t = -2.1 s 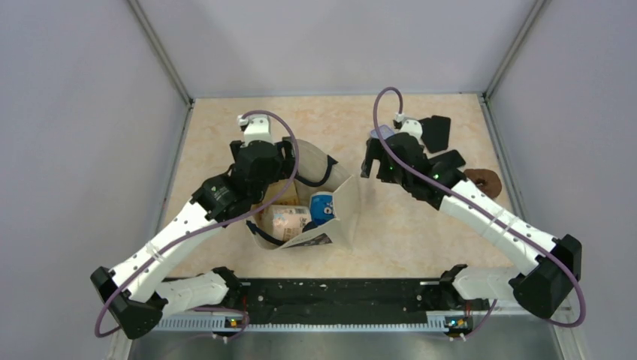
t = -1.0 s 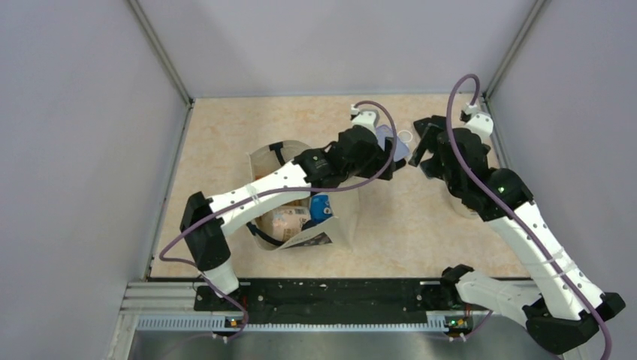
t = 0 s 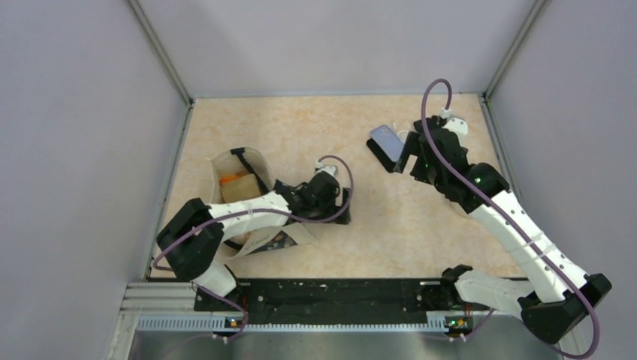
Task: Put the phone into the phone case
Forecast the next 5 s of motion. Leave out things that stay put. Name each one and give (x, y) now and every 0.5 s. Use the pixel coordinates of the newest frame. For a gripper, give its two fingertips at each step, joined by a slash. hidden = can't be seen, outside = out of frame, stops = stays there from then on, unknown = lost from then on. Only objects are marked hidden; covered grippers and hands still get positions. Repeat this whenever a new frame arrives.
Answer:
beige tote bag with groceries: (258, 202) (211, 202) (194, 200) stops
light blue phone case: (389, 143) (389, 143) (389, 143) (389, 143) (387, 143) (385, 143) (366, 150) (334, 196) (330, 204) stops
robot's left gripper: (322, 216)/(348, 218) (273, 201)/(298, 193) (267, 178)/(292, 170) (297, 172)/(324, 170) (290, 177)/(317, 175) (288, 180)/(316, 179) (280, 184)/(307, 179) (280, 194)/(305, 187) (280, 203)/(302, 191) (295, 201)/(312, 190) (304, 203)/(316, 199)
robot's right gripper: (400, 160)/(432, 169) (390, 161)/(421, 170) (383, 166)/(414, 173) (406, 149)/(424, 159) (402, 153)/(412, 158) (405, 153)/(405, 153) (389, 157)/(389, 157) (357, 204)/(357, 204) (339, 199)/(360, 212) (370, 163)/(393, 174) (371, 156)/(395, 165)

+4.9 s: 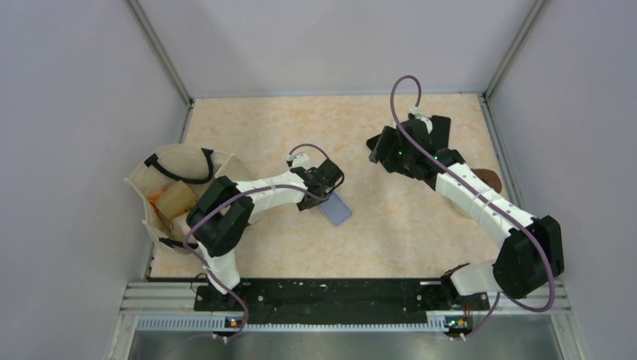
light blue phone case: (331, 204) (330, 207) (321, 211) stops
black smartphone: (442, 163) (442, 163) (442, 163) (442, 163) (442, 163) (442, 163) (442, 163) (442, 163) (409, 187) (367, 213) (364, 214)
robot's left gripper: (303, 203)/(316, 198) (310, 198)/(310, 198) (303, 194)/(315, 197) (291, 181)/(312, 181) (292, 180)/(313, 179) (291, 179)/(312, 176) (292, 180)/(312, 177) (292, 179)/(311, 175) (287, 193)/(305, 188) (284, 202)/(302, 196) (282, 212)/(300, 207)
robot's right gripper: (372, 156)/(396, 165) (367, 154)/(392, 162) (376, 149)/(401, 157) (411, 141)/(434, 155) (425, 153)/(443, 172) (424, 158)/(440, 178) (425, 161)/(440, 178) (424, 164)/(438, 177) (393, 189)/(410, 199) (349, 224)/(375, 227) (350, 217)/(378, 219)

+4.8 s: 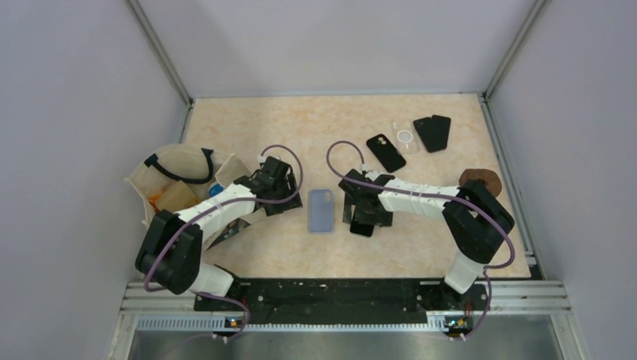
black smartphone: (364, 215) (364, 213) (358, 209) (333, 195) (325, 201) stops
robot's left gripper: (282, 211)/(300, 205) (286, 218)/(303, 213) (291, 220)/(306, 216) (284, 217)/(299, 212) (276, 219)/(291, 213) (280, 221)/(295, 215) (291, 214)/(298, 211) (300, 211)/(303, 210) (304, 208)/(307, 207) stops
robot's right gripper: (351, 221)/(380, 224) (353, 215)/(373, 216) (348, 212)/(368, 213) (322, 196)/(342, 196) (313, 208)/(333, 206) (307, 207)/(334, 205) (326, 201)/(344, 201) (328, 206)/(333, 206) (325, 213)/(331, 213) (329, 210)/(337, 210) (326, 218)/(331, 218)

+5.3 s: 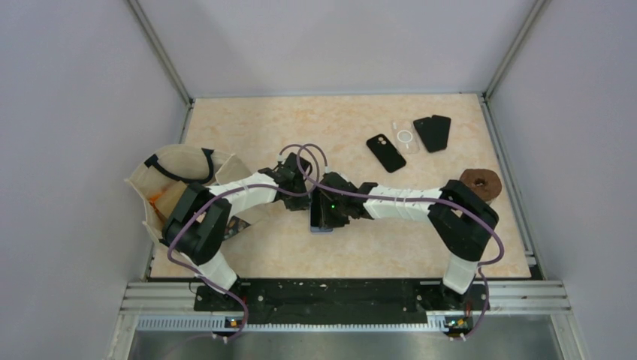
robot's left gripper: (305, 208)/(308, 207) (300, 203)/(304, 202) (307, 233)/(307, 233) (313, 239)/(313, 239) (312, 235)/(312, 235) (301, 224)/(301, 224) (301, 212)/(303, 212) (303, 212)/(304, 212) (304, 210)/(305, 210) (297, 221)/(301, 221) (299, 191)/(300, 191)
robot's right gripper: (320, 226)/(324, 226) (325, 191)/(329, 191) (319, 178)/(326, 177) (317, 180)/(324, 179) (328, 187)/(334, 186) (336, 201)/(345, 201) (330, 216)/(337, 216) (332, 219)/(332, 219) (332, 219)/(333, 219) (326, 175)/(332, 175) (349, 185)/(354, 186)

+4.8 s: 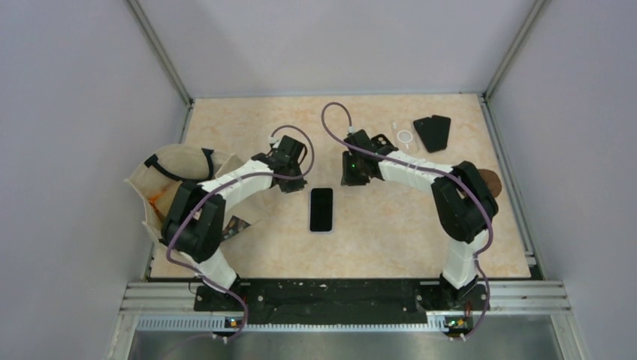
light blue phone case: (321, 211) (328, 216) (337, 224) (342, 230) stops
black smartphone: (321, 210) (328, 215) (337, 223) (342, 229) stops
robot's left gripper: (299, 189)/(301, 189) (306, 195)/(306, 195) (333, 199)/(334, 199) (354, 214)/(356, 214) (326, 196)/(330, 196) (315, 230)/(321, 230) (316, 236)/(323, 236) stops
robot's right gripper: (342, 183)/(348, 183) (356, 178)/(361, 179) (369, 184)/(375, 184) (374, 209)/(382, 209) (361, 222)/(371, 222) (359, 233)/(368, 232) stops

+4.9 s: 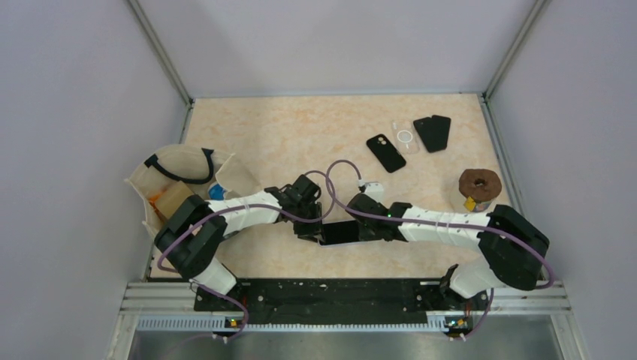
robot's right gripper: (362, 235)/(365, 235) (361, 231)/(368, 231) (363, 223)/(366, 223) (365, 224)/(365, 224) (354, 224)/(354, 224) (370, 223)/(375, 223) (367, 237)/(375, 237) (364, 237)/(369, 237) (364, 238)/(368, 238) (360, 234)/(368, 234) (366, 232)/(366, 232)

